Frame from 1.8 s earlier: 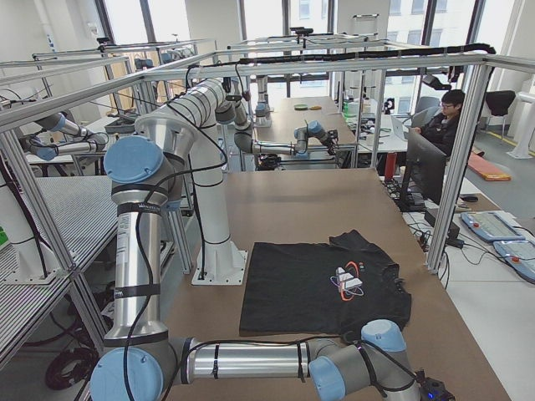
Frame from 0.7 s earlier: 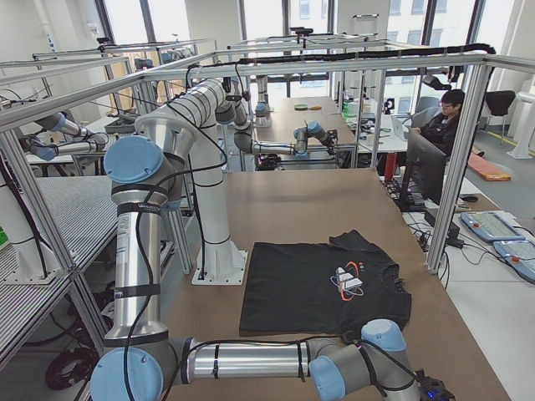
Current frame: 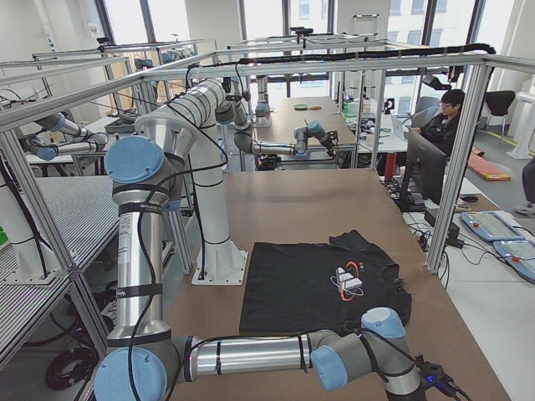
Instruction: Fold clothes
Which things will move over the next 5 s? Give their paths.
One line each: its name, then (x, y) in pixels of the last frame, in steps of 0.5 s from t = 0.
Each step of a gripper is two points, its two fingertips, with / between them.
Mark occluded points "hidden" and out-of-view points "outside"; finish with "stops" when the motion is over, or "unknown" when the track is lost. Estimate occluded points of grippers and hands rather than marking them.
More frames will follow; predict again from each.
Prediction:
left gripper: (336, 161)/(338, 160) (343, 175)/(345, 174) (350, 189)/(352, 187) (356, 202)/(359, 201) (357, 209)/(359, 207) (356, 214)/(359, 212) stops
right gripper: outside outside outside (409, 391)/(415, 388) (396, 382)/(402, 379) (382, 373)/(388, 370) (383, 370)/(388, 368) (383, 367)/(388, 364) (381, 348)/(386, 346) (378, 329)/(383, 327) (376, 313)/(381, 311)

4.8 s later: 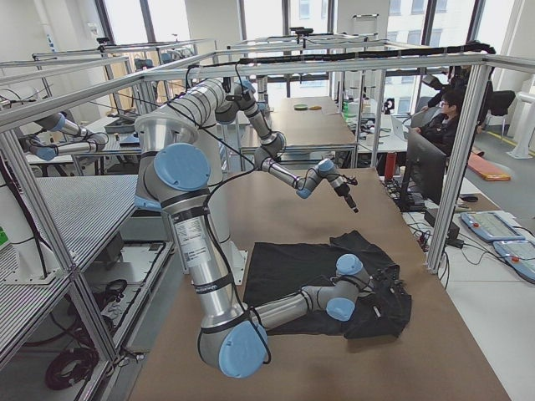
left gripper: (355, 213)/(358, 211) (355, 214)/(358, 212) (355, 214)/(358, 213) (353, 217)/(357, 215) (351, 222)/(354, 220) (348, 227)/(351, 225) (347, 231)/(350, 229) (350, 232)/(354, 230) (353, 233)/(357, 231) stops
right gripper: (377, 318)/(381, 317) (376, 306)/(380, 305) (374, 295)/(379, 293) (375, 290)/(379, 288) (378, 295)/(382, 294) (381, 301)/(385, 299) (383, 305)/(387, 303) stops

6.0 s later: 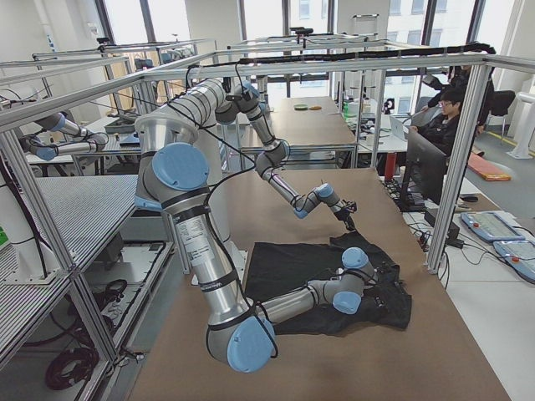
left gripper: (353, 232)/(354, 231) (352, 228)/(354, 227) (361, 238)/(364, 237) (367, 246)/(370, 245) (368, 249)/(370, 247) (362, 245)/(365, 244) (354, 239)/(357, 238) (345, 233)/(348, 231) (332, 224)/(335, 222) (317, 217)/(320, 215) (306, 222)/(309, 221)
right gripper: (380, 310)/(385, 308) (379, 311)/(384, 309) (377, 313)/(381, 312) (375, 316)/(379, 314) (374, 317)/(378, 315) (371, 317)/(375, 315) (366, 317)/(371, 315) (362, 316)/(367, 314) (345, 314)/(350, 312) (320, 312)/(325, 311) (293, 317)/(298, 315)

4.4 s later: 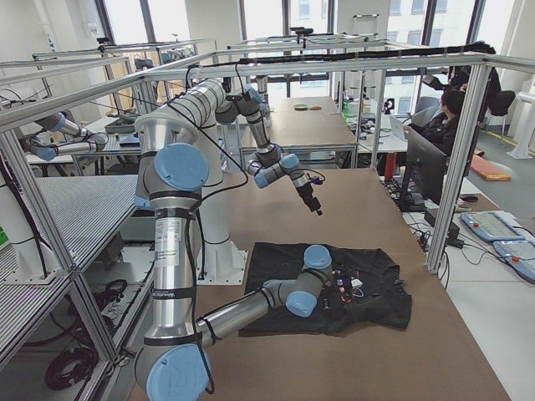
left gripper: (318, 216)/(322, 214) (308, 221)/(311, 220) (297, 227)/(300, 226) (294, 228)/(298, 226) (294, 228)/(297, 226) (293, 228)/(297, 227) (293, 229)/(297, 227) (292, 229)/(296, 228) (282, 233)/(285, 231) (271, 236)/(275, 235) (264, 240)/(267, 239)
right gripper: (325, 312)/(330, 310) (298, 316)/(303, 315) (270, 321)/(275, 319) (258, 323)/(263, 322) (250, 326)/(255, 324) (244, 327)/(249, 325) (243, 328)/(248, 327) (242, 329)/(247, 327) (243, 321)/(247, 320) (243, 314)/(247, 312) (244, 306)/(247, 305)

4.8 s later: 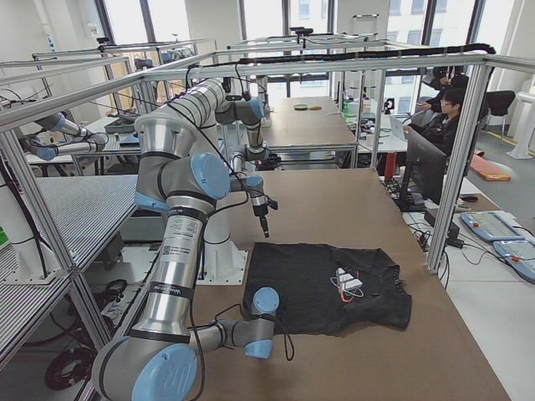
black printed T-shirt: (324, 287) (324, 287) (324, 287) (322, 285) (321, 284) (317, 282) (306, 280) (312, 279) (323, 279) (332, 280) (336, 280)
left gripper: (266, 238)/(269, 237) (262, 241)/(265, 240) (258, 243)/(261, 242) (258, 236)/(260, 236) (257, 229)/(260, 229) (256, 222)/(258, 222) (251, 216)/(253, 216) (266, 210)/(268, 210) (287, 208)/(290, 208) (307, 210)/(309, 209) (320, 214)/(323, 213)
right gripper: (243, 310)/(247, 308) (244, 302)/(247, 301) (245, 295)/(248, 294) (247, 291)/(251, 290) (249, 287)/(253, 286) (250, 282)/(254, 281) (249, 277)/(252, 276) (271, 272)/(275, 272) (300, 270)/(303, 270) (323, 274)/(326, 274) (338, 286)/(342, 285)

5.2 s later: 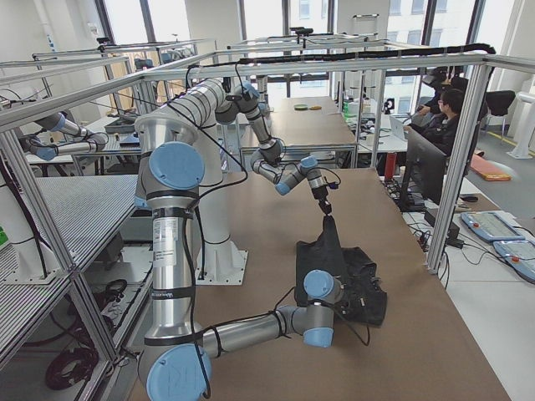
left gripper: (327, 216)/(329, 215) (334, 216)/(336, 215) (338, 217)/(341, 216) (342, 218)/(345, 218) (346, 220)/(349, 219) (347, 218)/(354, 218) (349, 216)/(358, 217) (351, 213)/(361, 213) stops
right gripper: (346, 292)/(349, 291) (364, 306)/(368, 304) (370, 305)/(373, 303) (373, 300)/(376, 298) (375, 295)/(379, 293) (371, 303)/(377, 296) (366, 312)/(374, 300) (340, 319)/(348, 309) (325, 330)/(334, 321) (315, 340)/(323, 332) (314, 341)/(322, 333)

